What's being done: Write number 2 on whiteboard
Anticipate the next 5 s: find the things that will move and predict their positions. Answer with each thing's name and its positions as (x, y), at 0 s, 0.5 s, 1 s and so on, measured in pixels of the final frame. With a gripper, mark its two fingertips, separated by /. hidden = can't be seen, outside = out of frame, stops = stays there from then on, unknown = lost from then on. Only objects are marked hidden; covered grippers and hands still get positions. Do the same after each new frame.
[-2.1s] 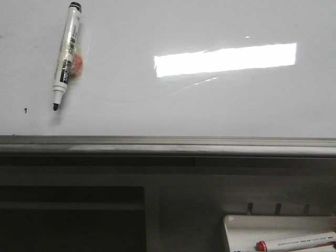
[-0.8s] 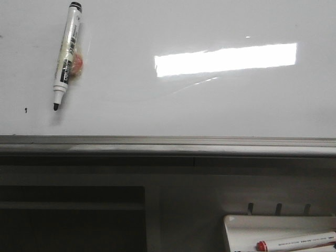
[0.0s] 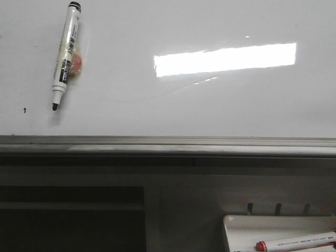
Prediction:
black whiteboard marker with taped red magnet: (67, 56) (67, 56) (67, 56) (67, 56) (67, 56) (67, 56) (73, 55) (80, 53) (86, 42) (91, 23) (91, 21)
left gripper: outside outside outside outside (49, 36)/(19, 16) (83, 78)/(48, 55) (84, 82)/(54, 62) (86, 86)/(60, 68) (80, 80)/(59, 60) (70, 67)/(55, 41) (66, 65)/(55, 39)
right gripper: outside outside outside outside outside outside outside outside outside (157, 18)/(193, 16) (132, 15)/(163, 14)

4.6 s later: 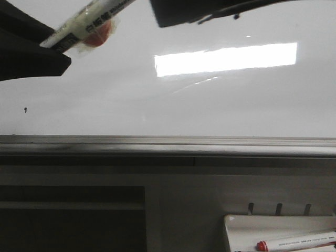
black whiteboard marker with taped red magnet: (92, 19) (90, 22) (89, 24) (99, 17) (116, 7) (129, 14) (131, 34) (132, 54) (191, 56) (157, 30) (124, 21)
left gripper: (68, 65)/(54, 38) (66, 66)/(55, 39) (63, 67)/(55, 40) outside outside outside outside outside outside (52, 27)/(27, 6) (77, 45)/(56, 20)
right gripper: (157, 18)/(193, 16) (126, 15)/(156, 13) (95, 11)/(119, 11) outside outside outside outside (129, 43)/(148, 41) (191, 39)/(210, 38) (160, 12)/(179, 9) outside

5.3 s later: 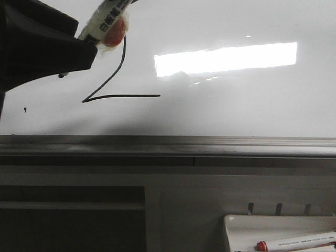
black whiteboard marker with taped red magnet: (107, 18) (94, 15) (62, 2) (45, 28) (40, 39) (41, 42) (37, 41) stops
left gripper: (95, 58)/(77, 29) (89, 65)/(67, 40) (70, 49)/(46, 36) (55, 67)/(31, 54) (53, 73)/(25, 64) (61, 64)/(15, 72) (47, 54)/(4, 65) outside outside outside outside

